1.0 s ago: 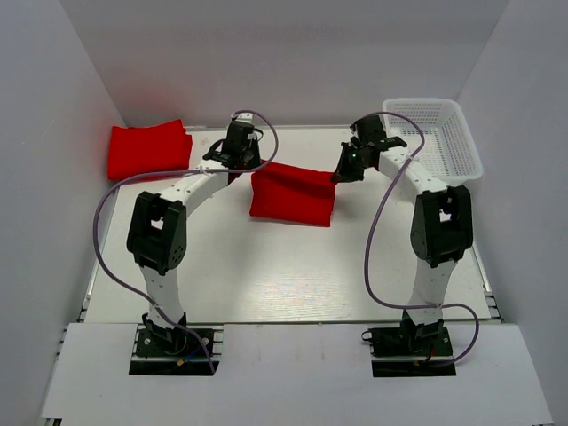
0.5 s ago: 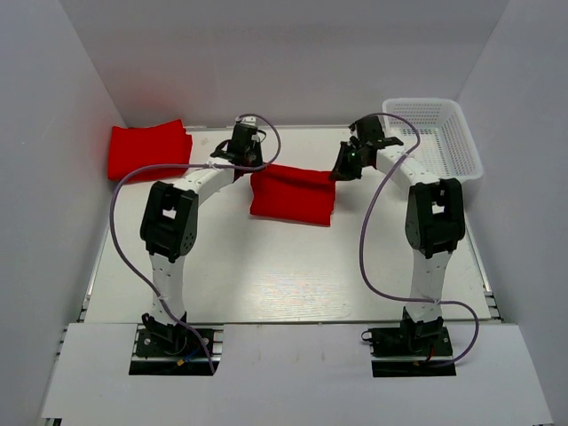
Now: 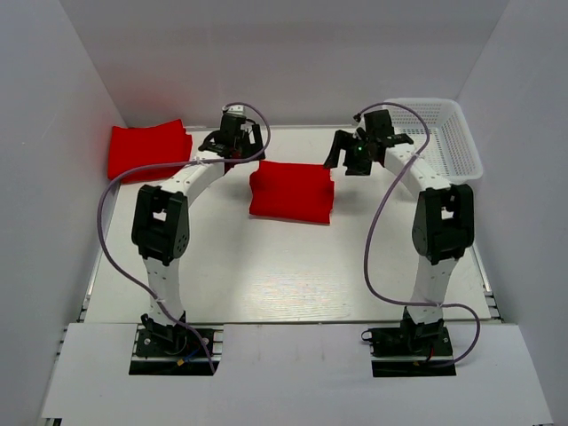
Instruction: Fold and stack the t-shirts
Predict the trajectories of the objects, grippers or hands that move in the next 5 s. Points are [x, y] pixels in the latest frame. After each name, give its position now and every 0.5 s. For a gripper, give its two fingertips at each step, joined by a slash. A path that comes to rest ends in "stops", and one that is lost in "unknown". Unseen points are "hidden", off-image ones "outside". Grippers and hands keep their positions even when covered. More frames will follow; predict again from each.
red t-shirt: [291, 193] [291, 193] [291, 192] [289, 188] [273, 170] [227, 132] [199, 133] [179, 127] [162, 136] [158, 140] [155, 145]
robot's left gripper: [235, 157]/[260, 153] [247, 175]/[271, 175] [257, 187]/[278, 189] [270, 191]/[270, 191] [258, 151]/[259, 151] [215, 115]/[217, 116] [185, 114]/[186, 115] [164, 98]/[165, 98] [149, 113]/[150, 114] [129, 115]/[130, 116] [108, 115]/[134, 123]
robot's right gripper: [324, 167]/[345, 173] [332, 191]/[354, 195] [344, 191]/[369, 195] [354, 191]/[381, 195] [367, 188]/[395, 193] [370, 186]/[399, 192] [367, 185]/[395, 190] [365, 180]/[393, 186] [365, 165]/[393, 171] [362, 157]/[390, 163] [360, 155]/[388, 161]

